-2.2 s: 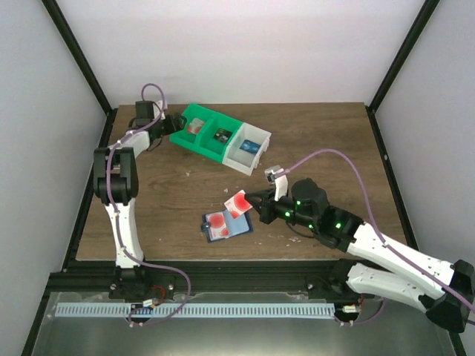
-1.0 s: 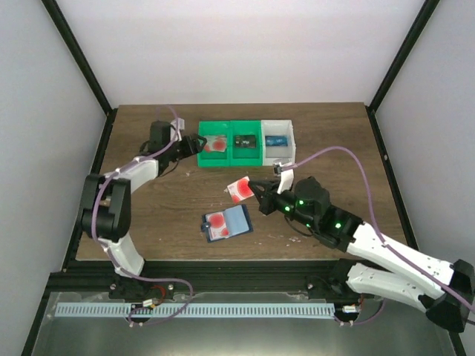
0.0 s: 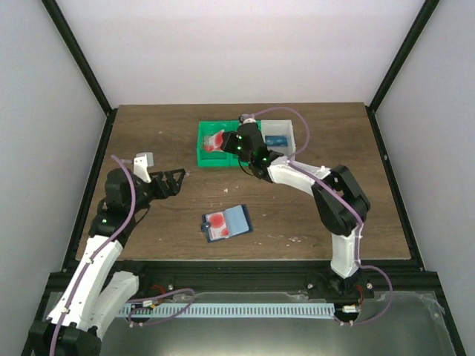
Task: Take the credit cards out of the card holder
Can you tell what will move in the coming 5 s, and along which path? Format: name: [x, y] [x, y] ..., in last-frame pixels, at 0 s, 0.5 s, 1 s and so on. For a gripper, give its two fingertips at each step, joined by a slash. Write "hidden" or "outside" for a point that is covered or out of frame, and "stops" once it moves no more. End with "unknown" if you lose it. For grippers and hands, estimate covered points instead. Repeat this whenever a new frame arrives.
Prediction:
white card with red circles: [216, 141] [215, 142] [215, 149] stops
robot's left gripper: [163, 173]/[183, 170] [163, 173]/[183, 171] [163, 173]/[183, 172] [163, 173]/[183, 172] [171, 177]/[187, 175] [201, 194]/[203, 194] [209, 219]/[209, 219] [209, 224]/[209, 224] stops
robot's right gripper: [224, 134]/[224, 134] [217, 137]/[217, 137] [215, 137]/[218, 138] [210, 131]/[217, 132] [223, 153]/[230, 154] [233, 202]/[239, 201] [225, 223]/[230, 222] [223, 228]/[228, 227] [223, 227]/[227, 227] stops

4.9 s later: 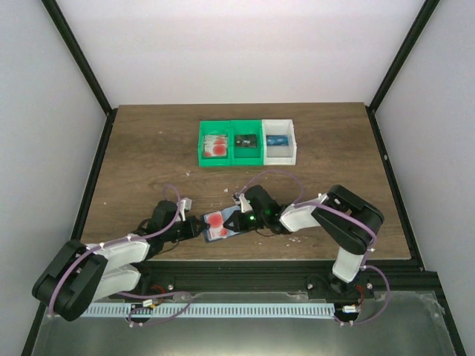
white card with red circles: [216, 225] [219, 226] [226, 226] [230, 219] [227, 210] [220, 206] [219, 210] [222, 220] [221, 226] stops
robot's left gripper: [206, 225]/[206, 225] [206, 224]/[206, 224] [206, 224]/[206, 224] [205, 224]/[207, 224] [207, 209]/[214, 206] [213, 210]/[214, 208] [213, 210]/[213, 210] [217, 221]/[217, 221] [217, 227]/[217, 227] stops
robot's right gripper: [224, 226]/[224, 226] [226, 227]/[226, 227] [234, 227]/[234, 227] [236, 220]/[236, 220] [235, 211]/[235, 211] [228, 209]/[228, 209] [226, 213]/[228, 214] [234, 199]/[238, 194] [233, 217]/[235, 212] [230, 219]/[232, 214] [228, 216]/[230, 212]

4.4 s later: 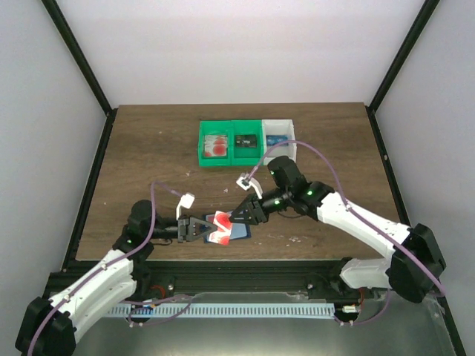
white card with red circles: [220, 228] [221, 228] [221, 228] [220, 224] [220, 200] [218, 164] [217, 147] [215, 140] [215, 145] [215, 152] [215, 153]
robot's left gripper: [217, 228]/[217, 228] [217, 228]/[217, 228] [217, 229]/[217, 229] [216, 224]/[217, 226] [184, 183]/[198, 187] [162, 180]/[184, 183] stops
robot's right gripper: [230, 219]/[232, 215] [228, 216]/[231, 211] [228, 217]/[228, 215] [227, 214]/[227, 214] [231, 189]/[231, 189] [227, 158]/[227, 158] [227, 145]/[227, 145] [223, 140]/[223, 140] [218, 137]/[219, 138] [217, 137]/[222, 139] [212, 124]/[222, 126]

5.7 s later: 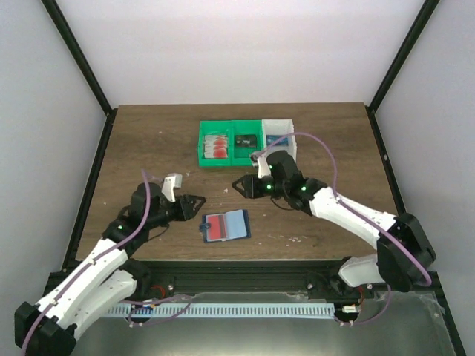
robot's left gripper: [197, 200]/[204, 199] [206, 224]/[208, 223] [208, 228]/[211, 226] [205, 230]/[211, 226] [204, 230]/[211, 226] [205, 228]/[211, 222] [204, 228]/[212, 220] [204, 231]/[214, 222] [207, 230]/[216, 220] stops
robot's right gripper: [233, 186]/[241, 184] [228, 220]/[235, 218] [221, 228]/[227, 227] [222, 229]/[227, 228] stops

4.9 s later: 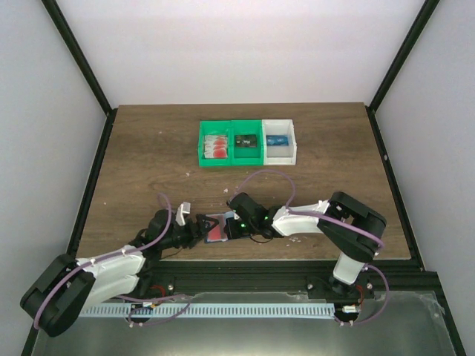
robot's left gripper: [208, 232]/[219, 221] [211, 231]/[222, 221] [213, 225]/[225, 216] [209, 222]/[221, 214] [210, 228]/[223, 219] [213, 227]/[226, 218] [220, 227]/[232, 219] [216, 225]/[228, 216] [215, 228]/[228, 217] stops
robot's right gripper: [224, 231]/[224, 231] [226, 230]/[226, 230] [225, 230]/[225, 230] [226, 230]/[226, 230] [226, 230]/[226, 230] [228, 233]/[229, 232] [237, 224]/[240, 223] [229, 230]/[232, 229] [230, 233]/[232, 233] stops

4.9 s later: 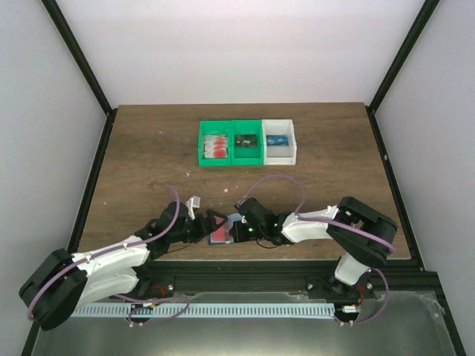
white card with red circles: hidden hidden hidden hidden [237, 227] [237, 227] [237, 228] [237, 228] [237, 228] [231, 222] [230, 216]
robot's left gripper: [213, 228]/[227, 218] [212, 230]/[227, 221] [219, 230]/[232, 220] [225, 228]/[238, 218] [232, 221]/[245, 213] [223, 224]/[233, 217] [226, 227]/[236, 220] [231, 226]/[236, 223] [233, 226]/[234, 225] [228, 221]/[228, 221] [223, 214]/[223, 214]
robot's right gripper: [230, 233]/[230, 233] [230, 233]/[230, 233] [230, 233]/[230, 233] [237, 226]/[239, 226] [247, 220]/[250, 220] [242, 225]/[243, 224] [244, 229]/[245, 229] [244, 230]/[244, 230] [244, 230]/[245, 230] [245, 230]/[246, 230] [243, 221]/[246, 220]

